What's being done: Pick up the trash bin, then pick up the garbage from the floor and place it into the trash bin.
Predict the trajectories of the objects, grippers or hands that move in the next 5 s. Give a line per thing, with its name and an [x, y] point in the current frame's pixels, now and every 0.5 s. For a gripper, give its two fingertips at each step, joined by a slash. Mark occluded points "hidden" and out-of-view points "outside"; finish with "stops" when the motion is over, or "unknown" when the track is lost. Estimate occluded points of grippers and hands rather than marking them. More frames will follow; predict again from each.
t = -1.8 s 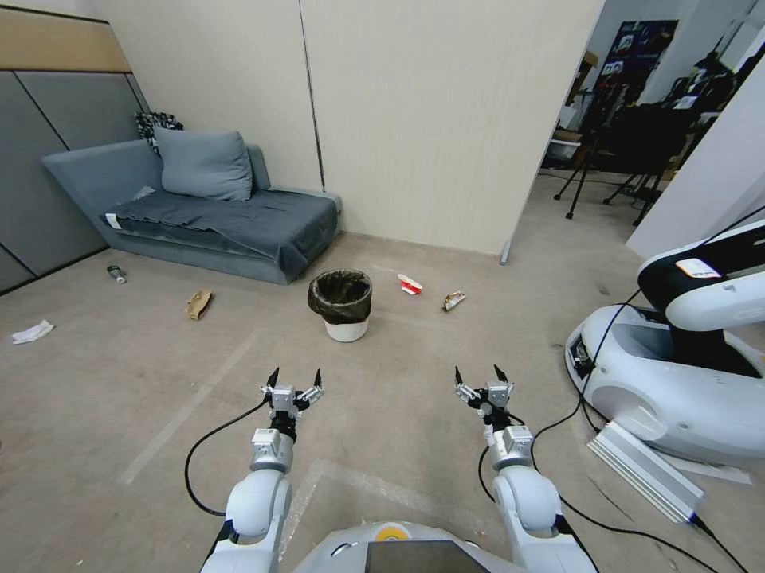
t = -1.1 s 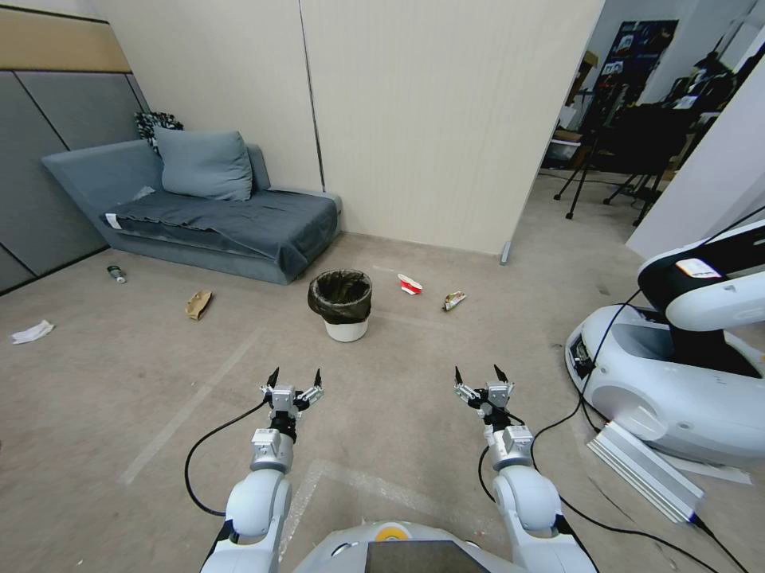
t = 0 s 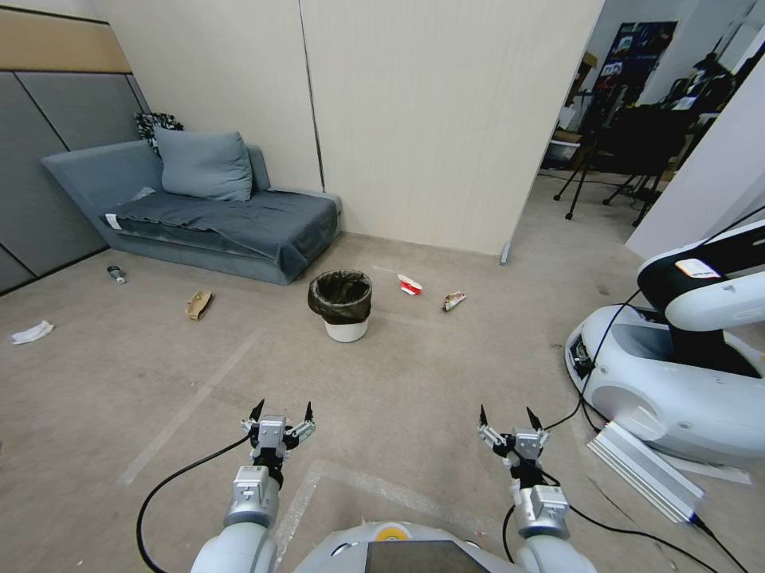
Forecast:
white trash bin with black liner: [341, 306] [341, 306] [341, 308] [340, 313] [339, 319] [338, 327] [337, 338] [335, 351] [333, 366] [330, 382] [327, 399]
gold snack wrapper: [454, 301] [454, 301] [454, 303] [456, 307] [459, 313] [461, 319] [464, 328] [468, 339] [473, 351] [477, 364] [480, 376]
flattened red and white paper container: [410, 284] [410, 284] [410, 286] [411, 290] [413, 295] [414, 301] [416, 308] [417, 318] [419, 328] [420, 339] [422, 350]

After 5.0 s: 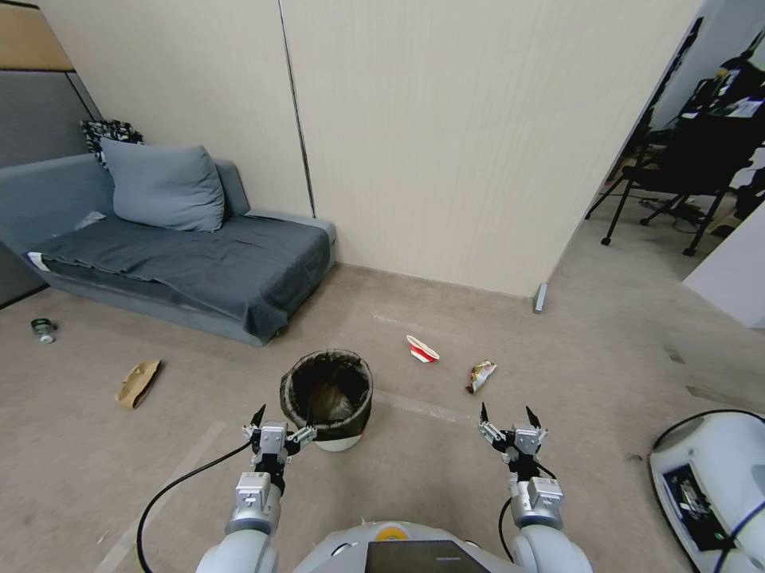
white trash bin with black liner: [327, 399] [326, 417] [325, 431] stops
gold snack wrapper: [480, 376] [486, 389] [490, 399] stops
flattened red and white paper container: [422, 350] [425, 361] [427, 370] stops
robot's left gripper: [267, 408]/[312, 410] [267, 407]/[312, 409] [267, 407]/[312, 409] [266, 405]/[311, 407] [265, 404]/[309, 404] [265, 411]/[307, 407] [260, 423]/[301, 416] [255, 424]/[296, 418] [256, 425]/[297, 419] [267, 425]/[300, 421] [279, 424]/[291, 422]

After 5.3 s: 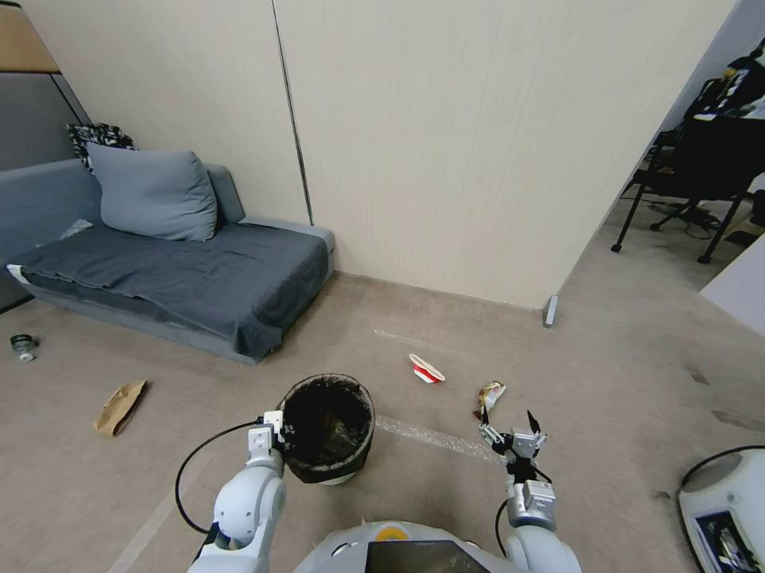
white trash bin with black liner: [326, 429] [329, 421] [332, 414] stops
gold snack wrapper: [490, 399] [490, 399] [490, 399] [490, 399] [490, 399] [490, 399] [485, 397] [479, 394] [472, 392] stops
flattened red and white paper container: [427, 370] [427, 370] [427, 370] [427, 370] [427, 370] [427, 370] [422, 369] [416, 368] [410, 367] stops
robot's left gripper: [284, 423]/[287, 422] [289, 419]/[290, 419] [291, 399]/[292, 399] stops

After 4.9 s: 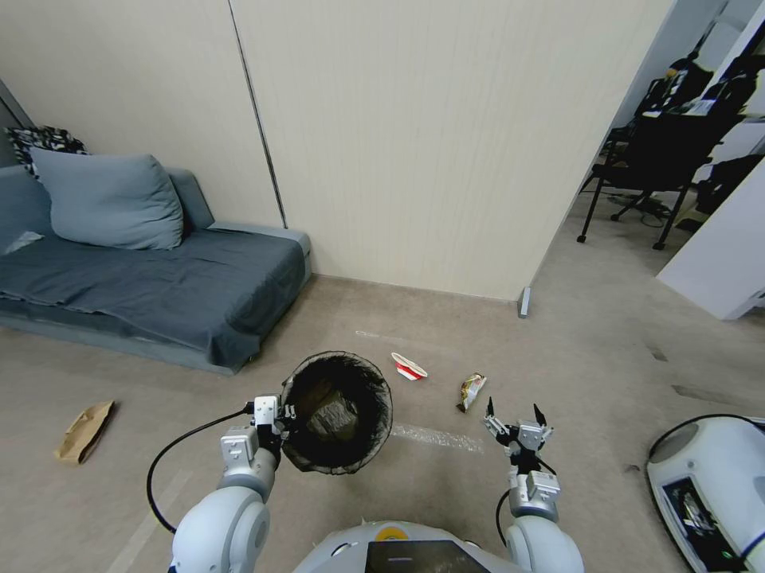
gold snack wrapper: [471, 392] [472, 395] [474, 401] [475, 407] [477, 411] stops
flattened red and white paper container: [409, 366] [409, 371] [410, 376] [410, 380] [411, 384] stops
robot's right gripper: [533, 407]/[488, 400] [532, 407]/[488, 400] [531, 407]/[487, 400] [531, 407]/[487, 400] [524, 403]/[482, 397] [499, 375]/[463, 375] [497, 391]/[464, 384] [497, 416]/[467, 403] [492, 426]/[463, 412] [488, 419]/[459, 406] [487, 422]/[459, 409]

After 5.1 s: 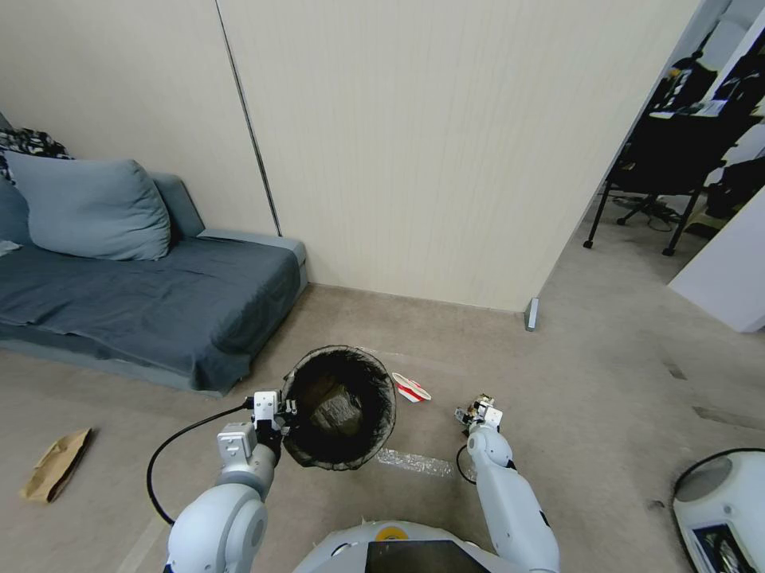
gold snack wrapper: [478, 415] [478, 415] [479, 415] [482, 414] [483, 413] [502, 357] [466, 302] [382, 314] [329, 360] [325, 380] [331, 410]
robot's right gripper: [487, 423]/[459, 410] [488, 426]/[460, 413] [486, 427]/[461, 415] [479, 423]/[466, 417] [473, 422]/[473, 422] [488, 389]/[488, 389] [465, 324]/[465, 324] [364, 339]/[364, 339] [309, 388]/[309, 388] [320, 395]/[310, 403] [332, 387]/[298, 412]

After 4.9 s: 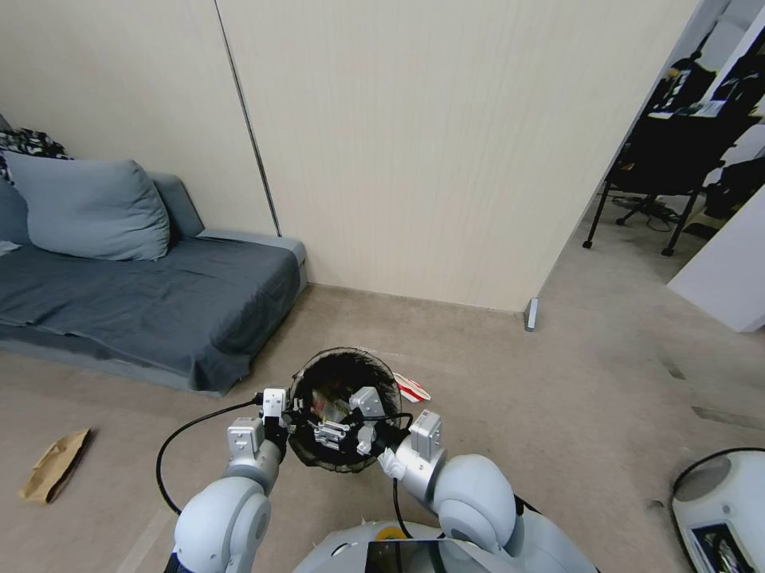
gold snack wrapper: [329, 408] [339, 415] [341, 418] [342, 420] [343, 421] [343, 419] [344, 420] stops
robot's right gripper: [331, 391]/[302, 413] [356, 349]/[314, 376] [395, 305]/[353, 325] [464, 303]/[429, 309] [441, 344]/[416, 358] [429, 375]/[408, 393] [415, 391]/[396, 410] [428, 385]/[406, 400] [432, 392]/[410, 406] [434, 387]/[413, 401] [429, 379]/[409, 393]

